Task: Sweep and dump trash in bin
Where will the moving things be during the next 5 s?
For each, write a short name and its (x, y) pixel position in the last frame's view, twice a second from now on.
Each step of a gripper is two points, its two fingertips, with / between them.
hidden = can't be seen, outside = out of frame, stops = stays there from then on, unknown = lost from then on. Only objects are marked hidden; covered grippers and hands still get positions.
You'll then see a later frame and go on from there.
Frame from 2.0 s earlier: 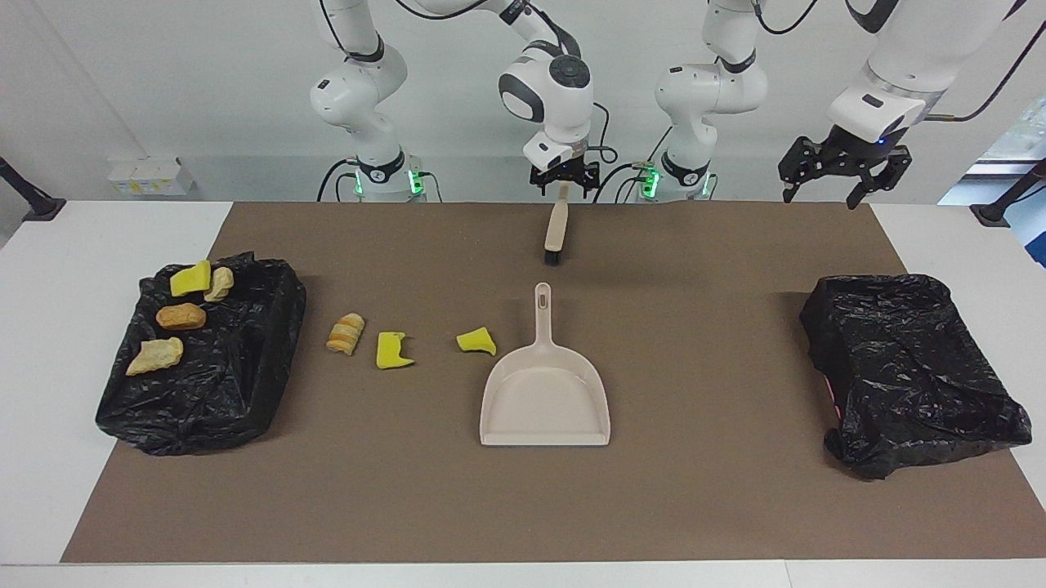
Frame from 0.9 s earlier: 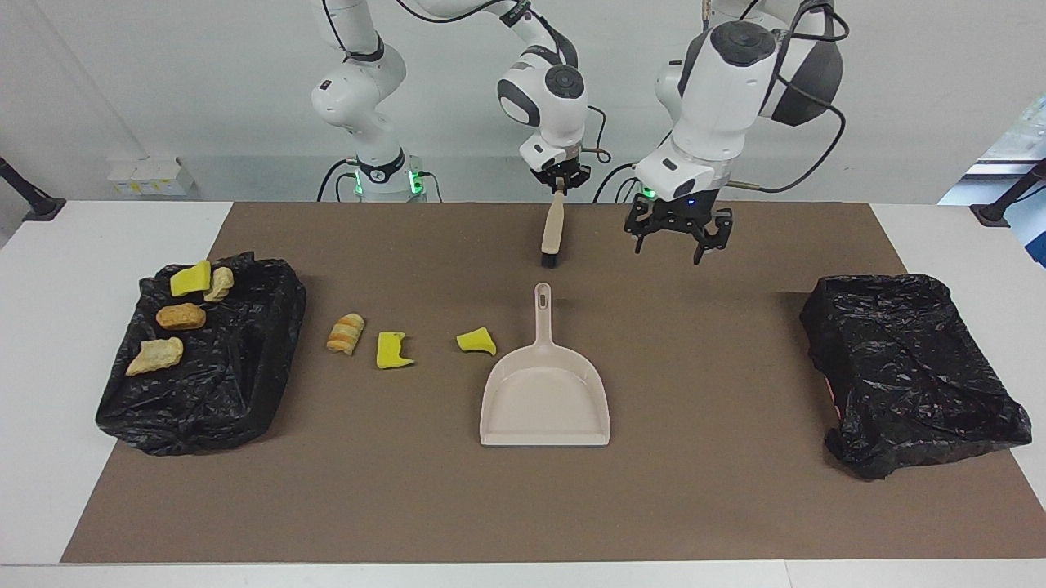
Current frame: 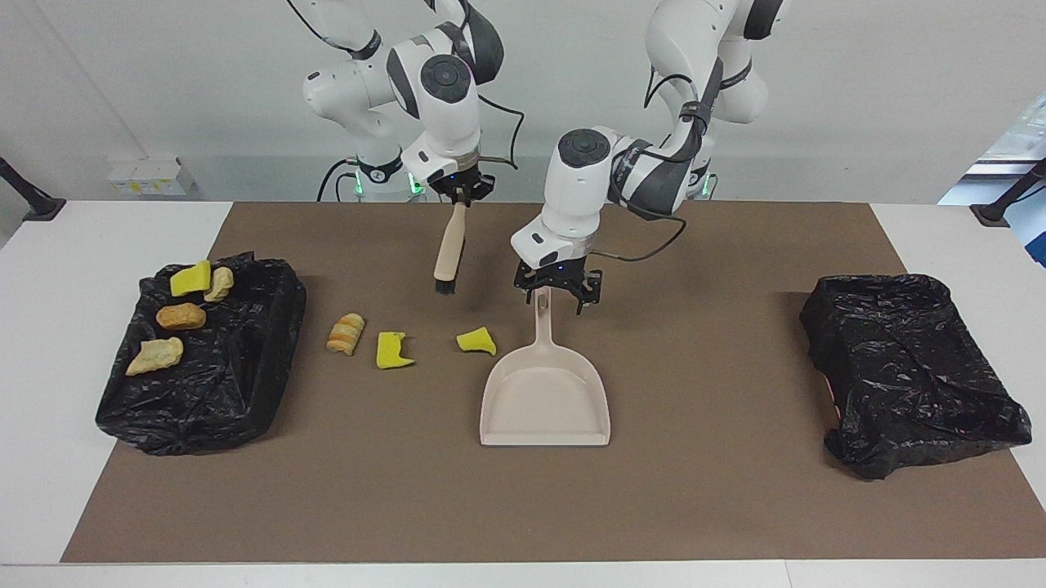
beige hand brush: (451, 245) (376, 287) (314, 303) (310, 314) (339, 329) (385, 332) (427, 322) (428, 321) (467, 312) (507, 303) (535, 297)
beige dustpan: (544, 389) (544, 389) (544, 389) (544, 389) (536, 391) (548, 383) (567, 356) (577, 346) (575, 328) stops
striped bread piece: (345, 333) (345, 333) (345, 333) (345, 333) (362, 330) (402, 324) (443, 315) (444, 315) (482, 308) (526, 299) (558, 297)
L-shaped yellow sponge piece: (392, 350) (392, 350) (392, 350) (392, 350) (392, 350) (420, 352) (460, 345) (462, 344) (499, 339) (539, 333) (569, 333)
small yellow sponge wedge: (476, 341) (476, 341) (476, 341) (476, 341) (476, 341) (477, 340) (493, 331) (500, 328) (526, 322) (559, 310) (587, 307)
robot's left gripper: (530, 302)/(576, 312) (522, 312)/(566, 322) (522, 314)/(565, 322) (533, 319)/(555, 323) (541, 322)/(557, 325) (592, 304)/(607, 311) (618, 298)/(629, 309) (646, 299)/(653, 312) (642, 288)/(648, 300) stops
robot's right gripper: (455, 203)/(467, 204) (373, 238)/(386, 239) (302, 260)/(316, 261) (312, 276)/(324, 276) (350, 292)/(363, 291) (383, 291)/(394, 289) (414, 284)/(426, 283) (415, 285)/(426, 283) (449, 281)/(460, 280) (512, 265)/(523, 264) (528, 257)/(538, 257)

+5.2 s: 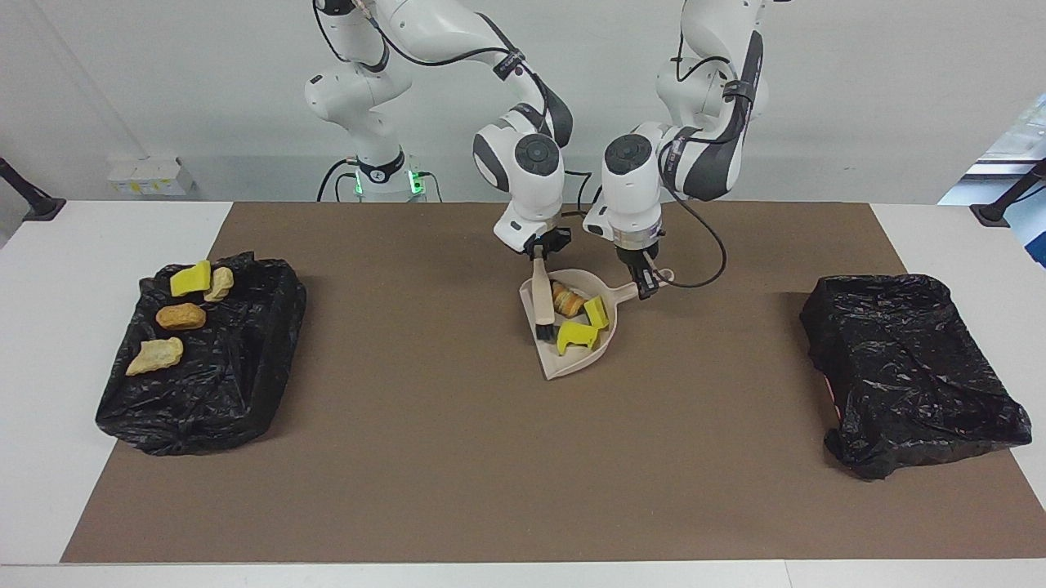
beige hand brush: (541, 296) (505, 270) (531, 243) stops
beige dustpan: (574, 322) (621, 325) (711, 319) (748, 312) (896, 315) (958, 317) (981, 314) (1008, 299) (998, 301) (970, 314) (864, 341)
striped bread piece: (565, 299) (612, 305) (699, 298) (735, 292) (874, 296) (919, 303) (880, 320) (860, 325) (860, 325) (860, 325) hidden
L-shaped yellow sponge piece: (577, 336) (613, 344) (706, 337) (747, 333) (897, 336) (951, 343) (959, 352) (985, 345) (964, 357) (951, 376) (951, 376)
small yellow sponge wedge: (597, 312) (642, 320) (733, 312) (773, 307) (919, 306) (967, 311) (937, 330) (938, 341) stops
robot's left gripper: (644, 289)/(649, 301) (684, 295)/(689, 307) (785, 285)/(793, 298) (884, 267)/(897, 280) (1001, 267)/(1017, 280) outside outside outside outside outside (948, 269)/(965, 282)
robot's right gripper: (510, 255)/(521, 256) (498, 232)/(509, 232) (520, 208)/(530, 208) (515, 209)/(544, 210) (486, 218)/(530, 219) (409, 238)/(460, 232) (290, 244)/(349, 235) (221, 223)/(284, 217) (235, 214)/(297, 213) stops

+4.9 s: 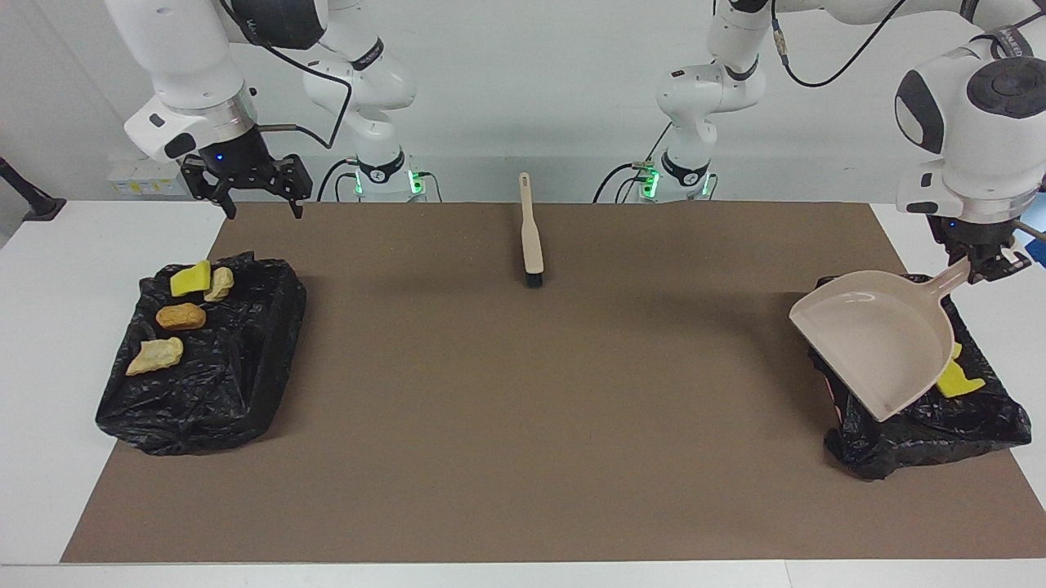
beige dustpan: (879, 336) (786, 366) (691, 394) (621, 410) (568, 405) (548, 402) (536, 397) stops
robot's left gripper: (964, 264)/(982, 277) (841, 294)/(858, 305) (714, 319)/(732, 325) (606, 337)/(623, 338) (554, 320)/(570, 322) (543, 320)/(559, 321) (529, 322)/(549, 324) (546, 320)/(584, 321) (624, 299)/(674, 300) (709, 251)/(765, 254) (778, 203)/(842, 207)

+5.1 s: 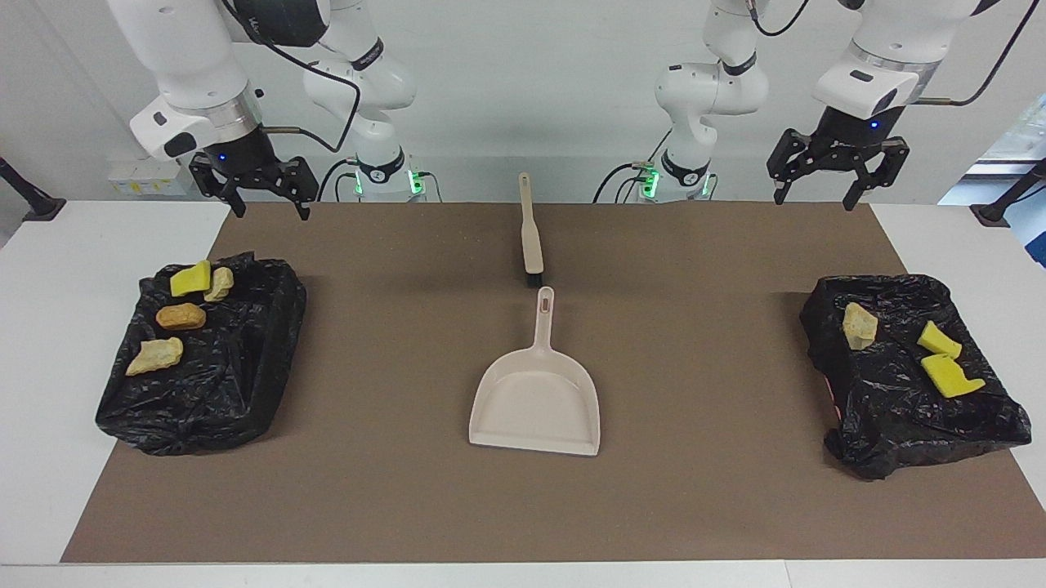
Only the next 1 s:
robot's left gripper: (782, 201)/(846, 205) (788, 187)/(850, 191) (809, 191)/(871, 193)

